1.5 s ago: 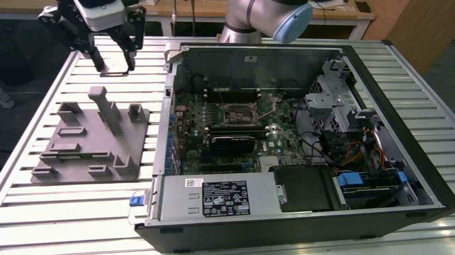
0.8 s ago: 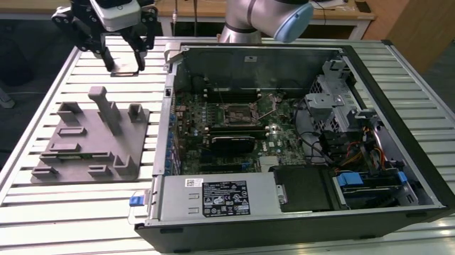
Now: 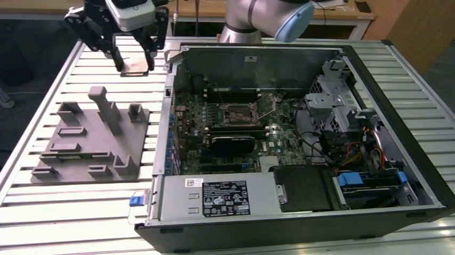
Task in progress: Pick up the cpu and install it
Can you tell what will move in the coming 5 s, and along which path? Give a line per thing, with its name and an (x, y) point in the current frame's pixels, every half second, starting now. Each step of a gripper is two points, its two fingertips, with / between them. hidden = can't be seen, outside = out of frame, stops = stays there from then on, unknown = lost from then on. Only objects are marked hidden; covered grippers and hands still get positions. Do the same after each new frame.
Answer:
square silver CPU: (134, 67) (142, 66) (149, 66) (157, 66) (164, 66) (174, 66) (183, 66) (192, 66) (201, 66) (209, 67) (214, 69)
gripper: (154, 76)/(128, 76) (161, 76)/(135, 76) (168, 75)/(142, 76) (175, 75)/(150, 76) (182, 75)/(157, 76) (189, 75)/(164, 76) (198, 75)/(173, 76) (207, 75)/(182, 76) (217, 75)/(192, 76) (224, 76)/(200, 77) (229, 79)/(205, 79)

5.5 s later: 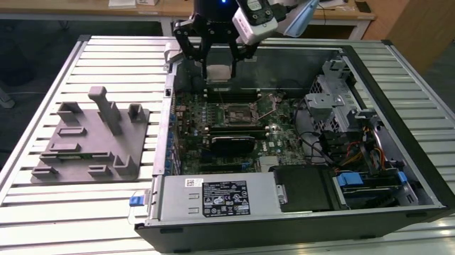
square silver CPU: (218, 73) (221, 77) (224, 81) (227, 85) (229, 88) (232, 92) (234, 95) (236, 97) (240, 100) (242, 102) (242, 103)
gripper: (231, 82)/(208, 83) (234, 86)/(211, 86) (236, 89)/(214, 90) (239, 92)/(217, 93) (240, 95)/(219, 96) (242, 98)/(221, 99) (244, 101)/(223, 102) (246, 104)/(226, 105) (250, 107)/(229, 107) (251, 108)/(231, 109) (252, 109)/(232, 110)

